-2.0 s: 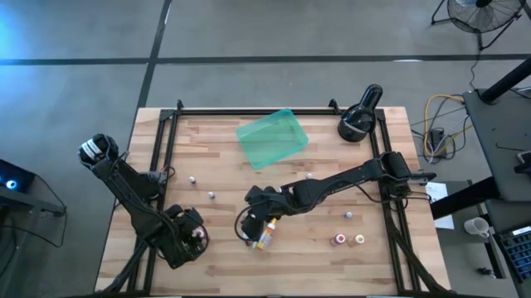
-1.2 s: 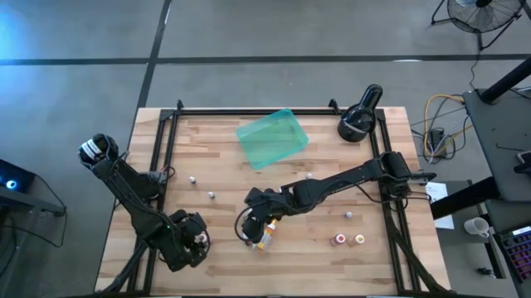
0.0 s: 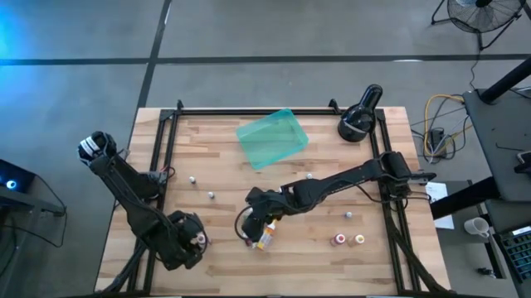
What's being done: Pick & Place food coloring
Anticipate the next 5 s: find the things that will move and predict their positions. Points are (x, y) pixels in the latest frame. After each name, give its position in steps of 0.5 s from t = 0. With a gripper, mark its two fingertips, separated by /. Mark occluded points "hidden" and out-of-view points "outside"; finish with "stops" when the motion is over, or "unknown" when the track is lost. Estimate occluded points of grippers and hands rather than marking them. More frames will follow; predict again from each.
robot's left gripper: (197, 238)/(202, 249) (195, 237)/(200, 247) (204, 234)/(207, 245) (213, 237)/(213, 249) (215, 240)/(213, 252) (215, 240)/(213, 252) (215, 240)/(213, 252) (215, 239)/(213, 252) (215, 240)/(213, 251) (213, 244)/(212, 255) (211, 248)/(209, 259)
robot's right gripper: (243, 226)/(250, 218) (244, 225)/(249, 217) (245, 229)/(250, 222) (250, 240)/(255, 233) (275, 247)/(282, 239) (274, 237)/(283, 232) (272, 228)/(281, 226) (275, 233)/(279, 224) (267, 233)/(270, 224) (252, 234)/(257, 227) (253, 243)/(254, 233)

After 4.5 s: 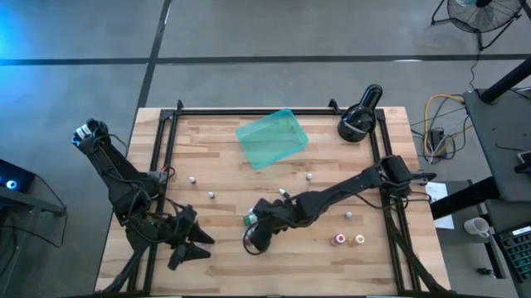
robot's left gripper: (213, 244)/(212, 255) (211, 248)/(209, 259) (217, 231)/(218, 239) stops
robot's right gripper: (252, 234)/(257, 227) (253, 243)/(254, 233) (263, 241)/(261, 231) (275, 235)/(271, 226) (279, 229)/(272, 223) (276, 226)/(268, 220) (276, 228)/(266, 220) (276, 230)/(267, 223) (276, 223)/(268, 216) (277, 226)/(271, 221) (277, 229)/(268, 222)

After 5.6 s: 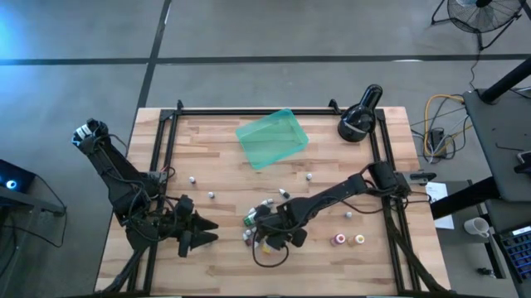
orange food coloring bottle: (268, 238) hidden hidden (322, 204) (322, 203) (323, 206) (347, 216) (369, 224) (377, 227) stops
robot's right gripper: (278, 234)/(269, 228) (278, 230)/(273, 227) (310, 213)/(308, 208) (327, 212)/(328, 206) (326, 207)/(327, 202) (325, 213)/(328, 208) (346, 224)/(350, 221) (371, 230)/(376, 226) (380, 231)/(385, 228) stops

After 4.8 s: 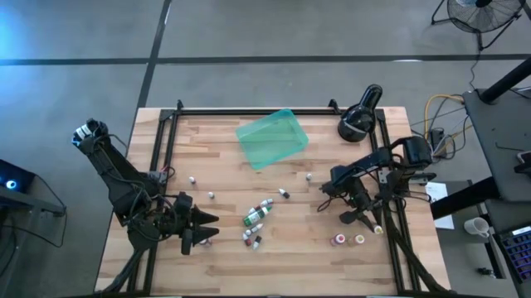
orange food coloring bottle: (376, 228) (373, 232) (371, 230) (368, 228) (363, 226) (338, 212) (301, 210) (289, 229) (290, 242) (289, 240) (288, 237)
small purple bottle with white cap: hidden hidden hidden hidden hidden (330, 209) (318, 204) hidden hidden (310, 201) hidden
robot's right gripper: (375, 232)/(380, 229) (373, 230)/(381, 225) (370, 226)/(375, 220) (362, 223)/(368, 219) (358, 224)/(364, 219) (332, 209)/(334, 206) (294, 209)/(297, 207) (284, 228)/(287, 226) (286, 237)/(292, 233) (299, 253)/(294, 243) (291, 233)/(293, 222)

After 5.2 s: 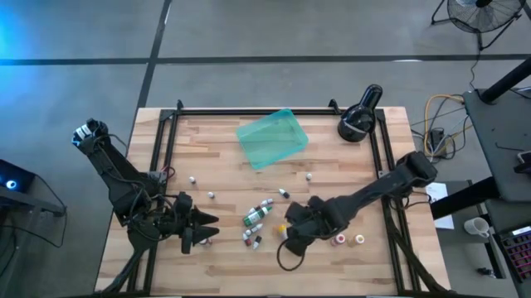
orange food coloring bottle: (287, 236) (285, 237) hidden hidden hidden hidden (321, 276) (325, 280) (324, 280) stops
robot's right gripper: (292, 232)/(298, 222) (295, 251)/(302, 244) (289, 256)/(300, 247) (288, 253)/(297, 244) (290, 249)/(295, 244) (303, 267)/(307, 263) (321, 284)/(327, 280) (323, 286)/(328, 282) (322, 286)/(328, 282) (321, 285)/(327, 281) (318, 282)/(324, 278)

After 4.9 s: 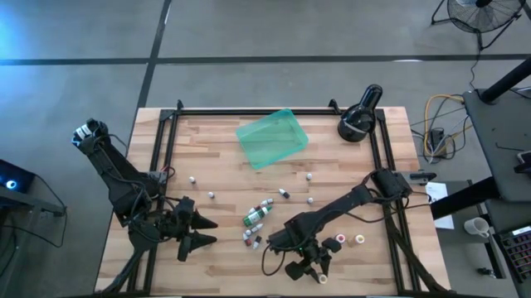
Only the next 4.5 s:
orange food coloring bottle: (322, 278) (319, 277) (310, 275) stops
robot's right gripper: (319, 283)/(325, 279) (313, 281)/(320, 276) (302, 279)/(313, 271) (287, 242)/(297, 234) (278, 214)/(287, 205) (282, 197)/(290, 189) (276, 194)/(283, 187) (280, 197)/(286, 190) (279, 195)/(285, 189) (281, 195)/(282, 193)

